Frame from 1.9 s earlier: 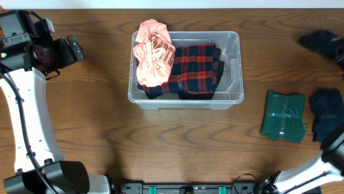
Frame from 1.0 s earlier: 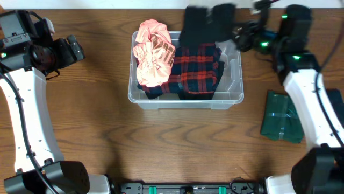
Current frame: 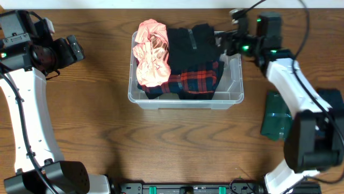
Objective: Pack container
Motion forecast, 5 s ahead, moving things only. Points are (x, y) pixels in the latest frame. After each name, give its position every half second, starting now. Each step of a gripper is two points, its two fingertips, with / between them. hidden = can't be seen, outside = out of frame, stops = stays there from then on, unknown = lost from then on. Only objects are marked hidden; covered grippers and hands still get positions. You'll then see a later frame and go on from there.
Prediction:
green taped garment bundle: (283, 116) (283, 116) (283, 116) (283, 116) (283, 116) (283, 116) (283, 116) (284, 115) (285, 114) (285, 91) (276, 49)
robot's right gripper: (211, 36)/(220, 33) (203, 35)/(203, 35) (188, 52)/(188, 52) (193, 46)/(195, 45) (263, 53)/(289, 59) (305, 89)/(325, 108) (290, 113)/(309, 132) (290, 124)/(307, 144) (290, 126)/(293, 129) (292, 103)/(293, 104) (286, 50)/(287, 50)

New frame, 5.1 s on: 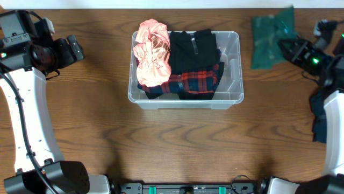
green taped garment bundle: (273, 39) (195, 37) (167, 62) (152, 63) (147, 73) (149, 74) (152, 78) stops
robot's right gripper: (280, 41)/(281, 41) (202, 41)/(203, 41) (169, 64)/(170, 65) (155, 66)/(156, 67) (144, 70)/(157, 73) (154, 72)/(167, 69) (161, 62)/(168, 59) (155, 64)/(160, 61) (157, 67)/(161, 65) (161, 64)/(186, 51) (275, 68)/(308, 81)

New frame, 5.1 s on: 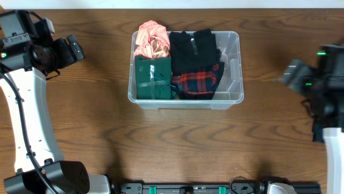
navy taped garment bundle: (328, 116) (328, 116) (328, 116) (328, 116) (328, 116) (328, 116) (328, 116) (307, 80) (274, 34) (224, 53) (214, 74)
robot's right gripper: (298, 71)/(328, 90) (326, 87)/outside (328, 107)/outside outside (340, 120)/outside (339, 126)/outside (341, 130)/(342, 131) (326, 75)/(327, 76) (289, 30)/(289, 30) (236, 51)/(236, 52) (223, 70)/(223, 71)

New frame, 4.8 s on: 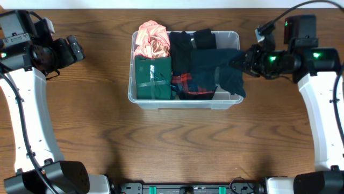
navy taped garment bundle: (217, 71) (209, 79) (204, 74) (198, 78) (197, 80) (203, 80) (209, 81) stops
robot's right gripper: (231, 65)/(232, 65) (213, 76)/(213, 76) (206, 64)/(206, 65) (198, 61)/(198, 62) (209, 72)/(209, 72) (222, 77)/(238, 80) (245, 49)/(246, 49) (209, 74)/(209, 74) (209, 72)/(212, 72) (273, 32)/(305, 38) (309, 36)/(340, 51)

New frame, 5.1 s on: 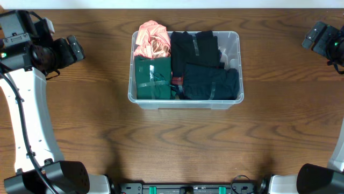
robot's left gripper: (54, 58)/(81, 47) (54, 58)/(81, 47) (57, 52)/(88, 43) (74, 62)/(113, 65) (88, 83)/(121, 87) (94, 99)/(124, 102) (94, 103)/(124, 105) (98, 107)/(126, 108) stops

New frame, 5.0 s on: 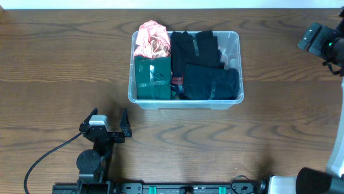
robot's right gripper: (305, 37)/(338, 51) (298, 43)/(335, 55) (282, 67)/(316, 74) (268, 96)/(298, 100) (264, 102)/(293, 106) (258, 106)/(287, 109) stops

